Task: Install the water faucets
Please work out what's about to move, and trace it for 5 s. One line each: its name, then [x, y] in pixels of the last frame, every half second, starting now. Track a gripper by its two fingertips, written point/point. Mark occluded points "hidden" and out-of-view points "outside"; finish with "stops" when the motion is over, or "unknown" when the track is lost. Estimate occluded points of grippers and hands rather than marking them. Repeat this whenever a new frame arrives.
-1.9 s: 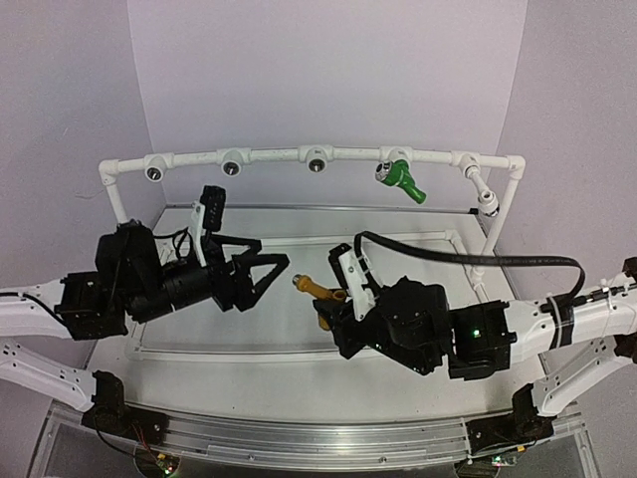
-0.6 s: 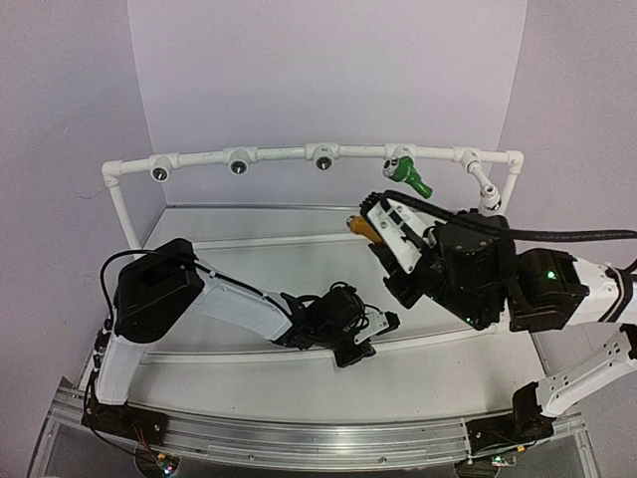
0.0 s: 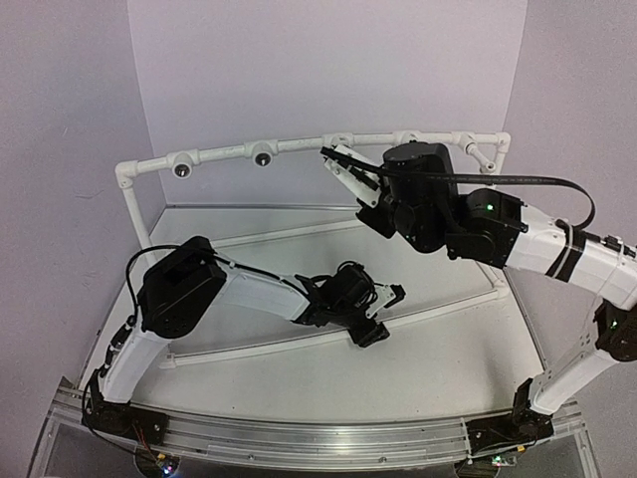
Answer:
orange faucet: [360, 179] [359, 184] [361, 179] [362, 174] [363, 169] stops
left gripper: [388, 335]/[376, 321] [359, 339]/[350, 326] stops
right gripper: [354, 186]/[364, 174] [349, 190]/[355, 177] [349, 185]/[356, 172] [350, 180]/[357, 166] [351, 174]/[359, 160] [352, 170]/[360, 156] stops

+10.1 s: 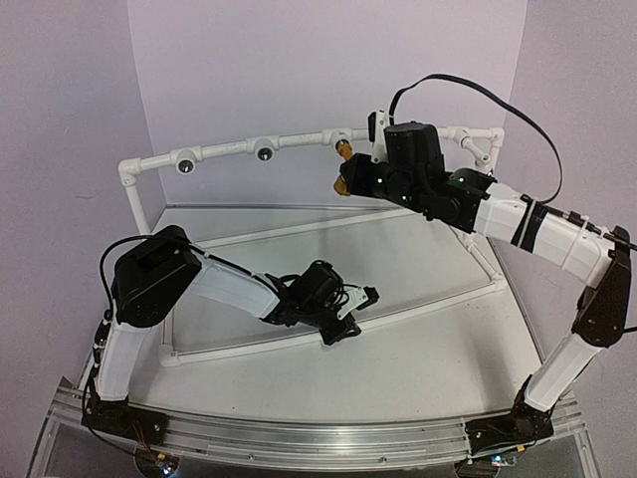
orange faucet: [351, 168] [351, 166] [347, 164] [344, 164] [356, 174] [384, 227] [370, 264] [362, 268] [355, 265] [349, 257] [342, 249]
left gripper: [360, 333]/[350, 322] [360, 333]/[350, 321] [360, 332]/[350, 321] [361, 332]/[351, 321] [359, 332]/[350, 321] [345, 339]/[338, 327] [340, 281]/[333, 267] [344, 272]/[339, 263] [343, 265]/[338, 257] [337, 258]/[333, 249] [330, 251]/[327, 242]
right gripper: [341, 165]/[357, 156] [341, 162]/[358, 153] [337, 161]/[354, 152] [333, 162]/[350, 154] [346, 171]/[361, 164] [377, 230]/[386, 219] [366, 268]/[375, 254] [358, 271]/[367, 257] [350, 265]/[357, 253] [340, 253]/[345, 243] [329, 241]/[333, 234]

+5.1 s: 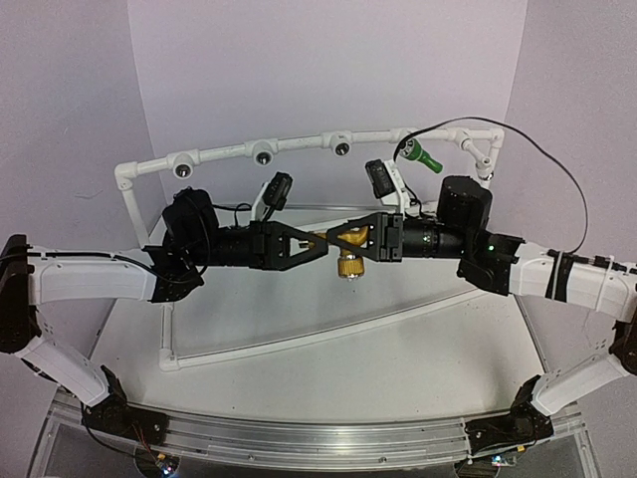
orange faucet: [340, 247] [349, 230] [366, 197] [366, 188] [367, 172] [365, 166] [362, 161] stops
left gripper: [328, 249]/[325, 240] [319, 266]/[317, 255] [339, 303]/[335, 297] [362, 332]/[354, 323] [353, 337]/[344, 325] stops
right gripper: [326, 238]/[329, 231] [333, 225]/[339, 217] [348, 199]/[356, 187] [345, 195]/[351, 181] [345, 179]/[351, 165] [343, 173]/[349, 159] [340, 167]/[347, 153] stops

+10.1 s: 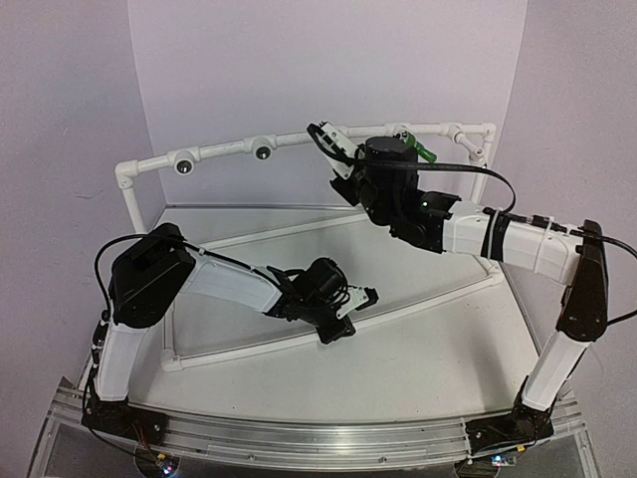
right gripper: [339, 157]/[352, 146] [337, 155]/[350, 145] [335, 155]/[349, 145] [334, 155]/[349, 146] [333, 154]/[349, 146] [334, 154]/[350, 147] [335, 154]/[351, 147] [335, 153]/[351, 146] [336, 150]/[351, 143] [336, 146]/[351, 140] [335, 144]/[351, 138]

